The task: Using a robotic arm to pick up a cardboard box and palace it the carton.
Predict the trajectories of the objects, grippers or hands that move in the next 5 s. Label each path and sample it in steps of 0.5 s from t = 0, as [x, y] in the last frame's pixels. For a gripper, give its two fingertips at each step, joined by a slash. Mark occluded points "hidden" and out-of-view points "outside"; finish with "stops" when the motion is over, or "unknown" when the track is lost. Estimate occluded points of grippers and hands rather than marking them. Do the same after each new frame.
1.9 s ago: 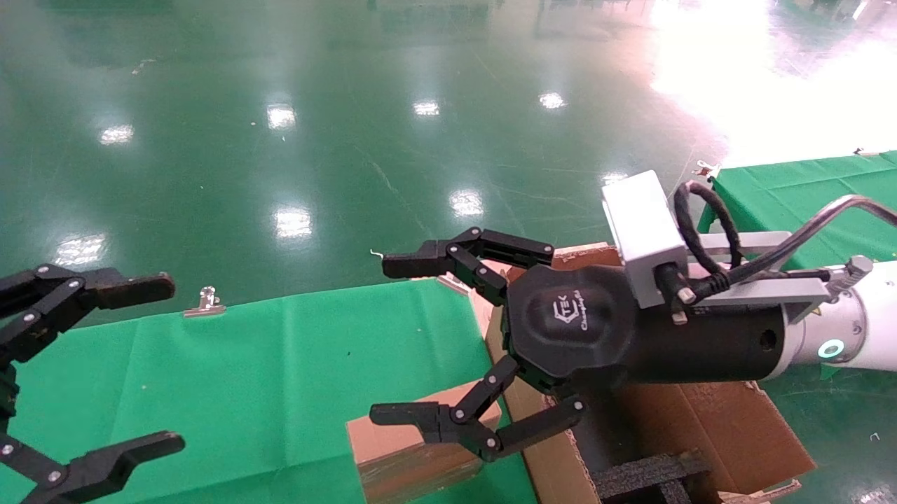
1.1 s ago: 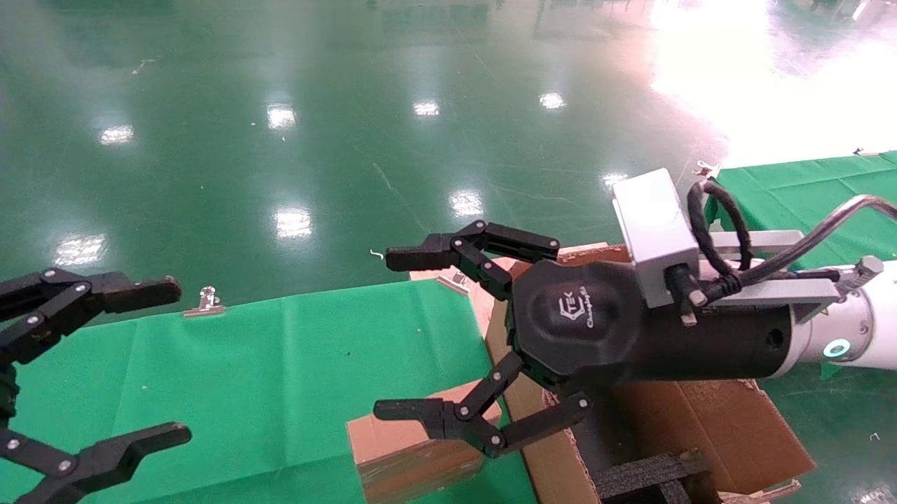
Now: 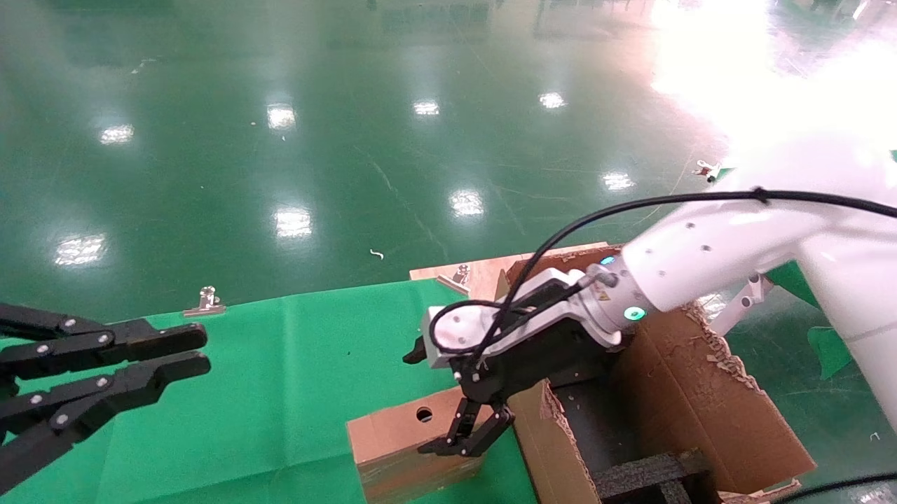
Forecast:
small brown cardboard box: [423, 445] [423, 445] [423, 445] [423, 445] [424, 445] [461, 400] [521, 324] [582, 248] [634, 294] [678, 333] [690, 351]
robot's left gripper: [103, 386]/[101, 356] [104, 374]/[103, 367] [103, 382]/[102, 359] [96, 413]/[90, 336] [77, 446]/[71, 318] [67, 459]/[62, 312] stops
robot's right gripper: [427, 445]/[412, 374] [449, 447]/[423, 385] [457, 446]/[430, 386] [453, 444]/[430, 395] [444, 435]/[432, 409] [435, 365]/[428, 347] [467, 250]/[462, 231] [604, 245]/[602, 226] [701, 306]/[701, 289] [696, 311]/[698, 297] [704, 344]/[711, 336]

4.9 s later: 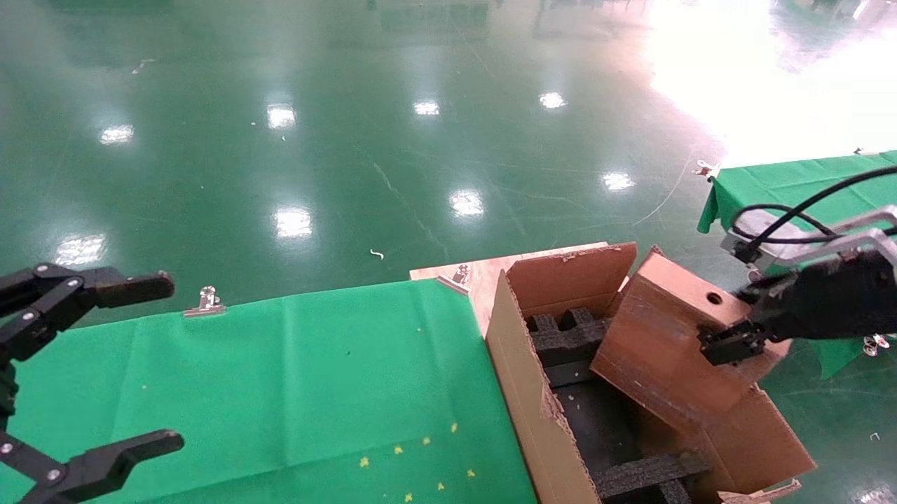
small brown cardboard box: [688, 343] [695, 385] [702, 364] [692, 360] [682, 365] [672, 375] [663, 388] [660, 395] [659, 395] [649, 391] [635, 406]
robot's right gripper: [702, 335]/[709, 327] [707, 359]/[715, 353] [712, 341]/[722, 338] [700, 335]/[711, 333] [687, 344]/[698, 341] [672, 361]/[682, 359] [663, 383]/[673, 381] [661, 397]/[670, 395] [660, 395]/[672, 392] [651, 363]/[677, 356] [579, 265]/[621, 256]

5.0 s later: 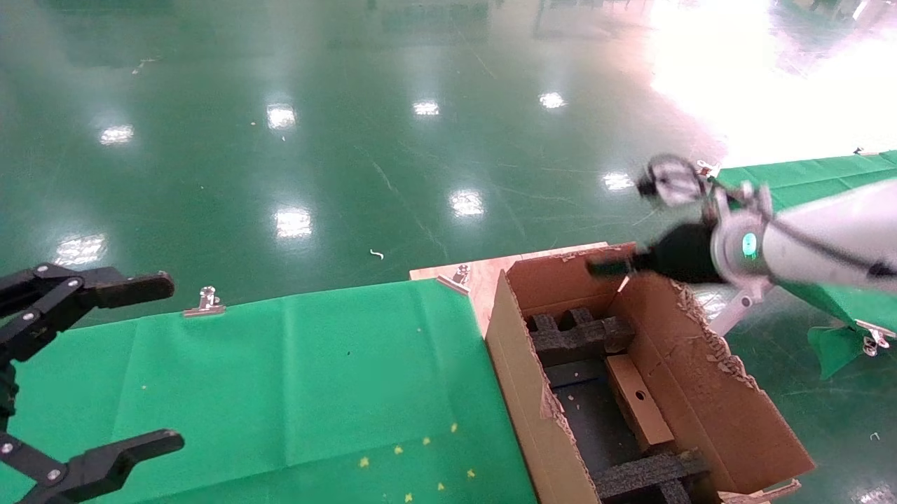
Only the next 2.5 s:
robot's right gripper: [579, 265]/[621, 256] [521, 215]/[568, 212] [484, 250]/[528, 238] [430, 299]/[467, 268] [388, 346]/[413, 287] [371, 390]/[381, 290]

